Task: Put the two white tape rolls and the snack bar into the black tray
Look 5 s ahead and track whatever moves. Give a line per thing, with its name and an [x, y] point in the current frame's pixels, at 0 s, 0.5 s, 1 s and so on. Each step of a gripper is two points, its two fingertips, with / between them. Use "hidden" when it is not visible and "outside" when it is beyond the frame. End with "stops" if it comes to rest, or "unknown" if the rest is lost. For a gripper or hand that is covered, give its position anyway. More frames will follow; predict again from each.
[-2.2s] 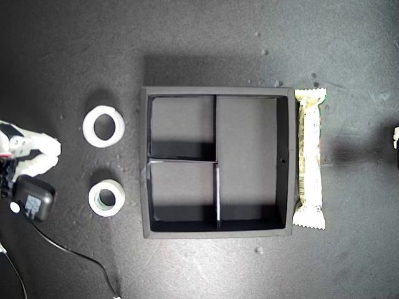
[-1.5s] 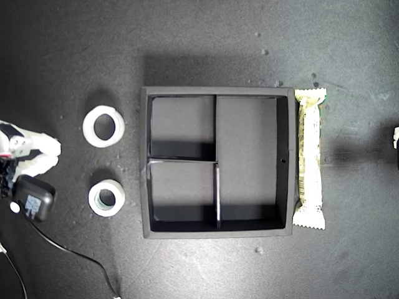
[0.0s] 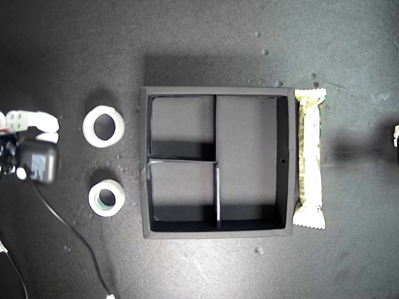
large white tape roll: [104, 126] [104, 126] [104, 126] [104, 126] [98, 120] [99, 118] [93, 115] [92, 120] [104, 129] [145, 130] [182, 120]
yellow-green snack bar: [310, 159] [310, 159] [310, 159] [310, 159] [310, 159] [307, 157] [309, 157] [322, 157] [328, 162] [302, 183] [266, 205]
left gripper: [58, 127]/[58, 136] [76, 130]/[73, 147] [94, 133]/[87, 158] [107, 130]/[92, 156] [105, 121]/[91, 146] [104, 120]/[94, 141] [98, 118]/[90, 136] [96, 125]/[89, 142] [108, 135]/[100, 151] [149, 136]/[140, 152] [188, 125]/[180, 140]
right gripper: [395, 131]/[394, 140] [389, 114]/[387, 124] [383, 98]/[380, 107] [344, 135]/[356, 152] [319, 153]/[348, 176] [301, 149]/[335, 172] [297, 145]/[331, 169] [305, 156]/[334, 169] [309, 162]/[335, 171] [280, 177]/[308, 189] [243, 200]/[273, 210]

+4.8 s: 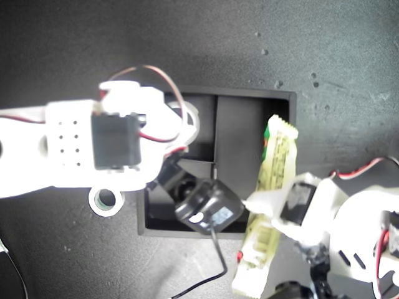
large white tape roll: [177, 123] [191, 116] [172, 100] [182, 133] [194, 136] stops
small white tape roll: [107, 198] [107, 198] [107, 198] [107, 198] [107, 198] [107, 198] [104, 197] [97, 194] [117, 195] [171, 209] [172, 198]
yellow-green snack bar: [268, 207] [264, 202] [240, 171] stops
left gripper: [181, 128]/[175, 143] [197, 120]/[189, 136] [178, 109]/[171, 124] [190, 132]/[178, 153] [125, 196]/[105, 226] [117, 198]/[100, 229] [109, 199]/[96, 228] [103, 196]/[95, 221] [122, 196]/[121, 212] [176, 209]/[176, 225] [188, 190]/[189, 222]
right gripper: [243, 202]/[274, 211] [243, 197]/[271, 207] [236, 180]/[277, 203] [254, 181]/[298, 202] [375, 111]/[398, 148] outside outside outside outside [379, 121]/[378, 129] [376, 121]/[375, 129]

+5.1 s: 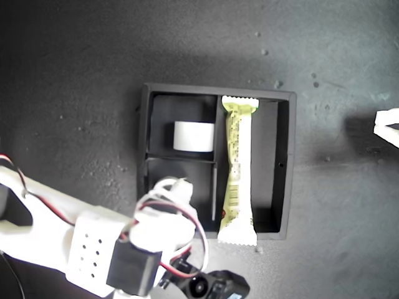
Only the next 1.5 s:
left gripper: [188, 185]/[190, 221] [133, 180]/[123, 209] [55, 140]/[53, 151] [60, 136]/[59, 146]
right gripper: [375, 121]/[374, 129] [382, 122]/[381, 129] [393, 134]/[392, 143] [393, 134]/[392, 142]

